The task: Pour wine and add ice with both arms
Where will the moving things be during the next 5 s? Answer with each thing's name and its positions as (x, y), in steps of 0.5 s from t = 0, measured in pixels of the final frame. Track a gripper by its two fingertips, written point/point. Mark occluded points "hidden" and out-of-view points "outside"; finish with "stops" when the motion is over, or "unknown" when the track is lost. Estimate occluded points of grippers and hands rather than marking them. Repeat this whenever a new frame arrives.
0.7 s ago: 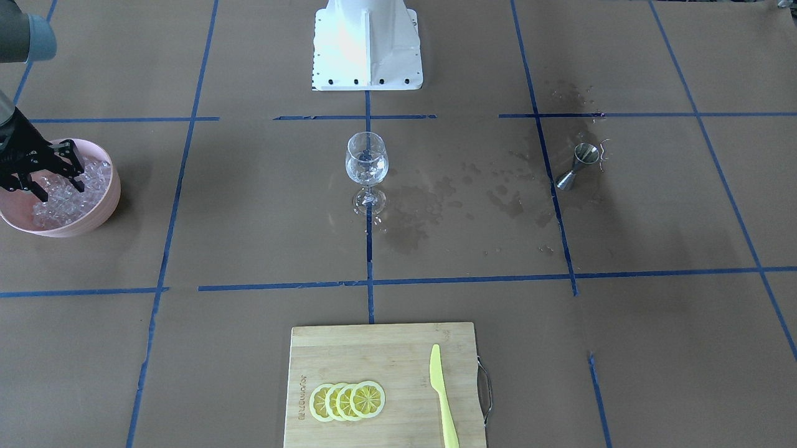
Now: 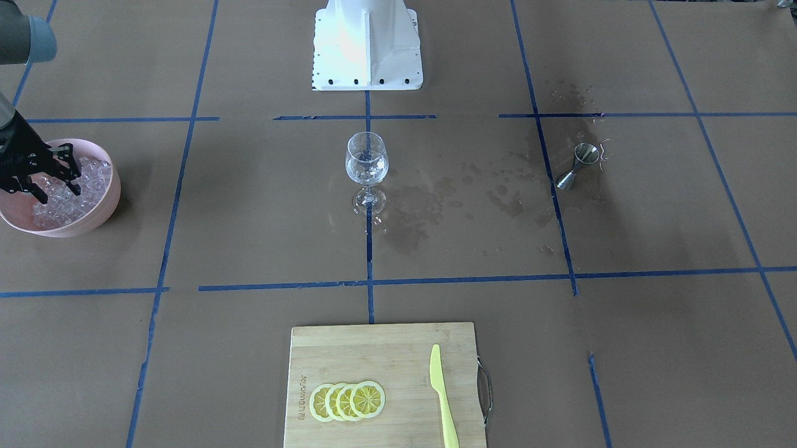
clear ice cube: (62, 195) (72, 190) (81, 186) (90, 181) (190, 163) (278, 148) (323, 142) (365, 138) (365, 148) (366, 159) (366, 163)
robot's right gripper: (80, 193)/(49, 201) (73, 196)/(59, 200) (76, 187)/(62, 192) (101, 182)/(85, 187) (194, 171)/(178, 176) (306, 148)/(290, 151) (366, 140)/(351, 142) (374, 141)/(359, 143) (383, 140)/(355, 143) (392, 133)/(340, 140) (322, 160)/(266, 170)

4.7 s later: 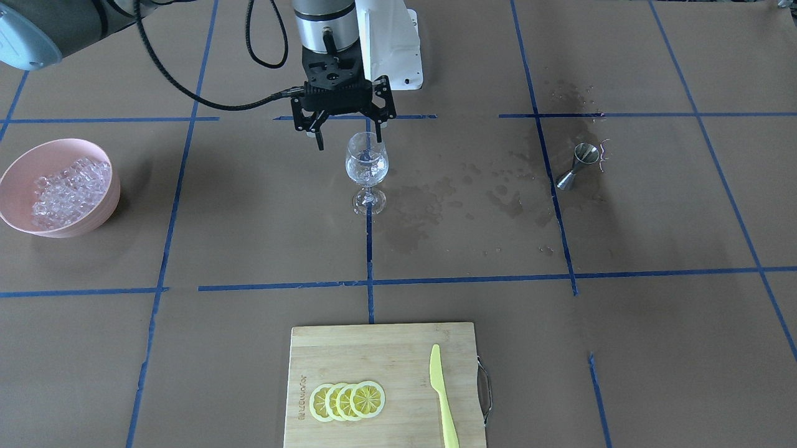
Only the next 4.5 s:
robot's right gripper: (375, 142)/(322, 149) (265, 176)/(205, 189) (106, 201)/(40, 217) outside outside outside outside outside outside outside

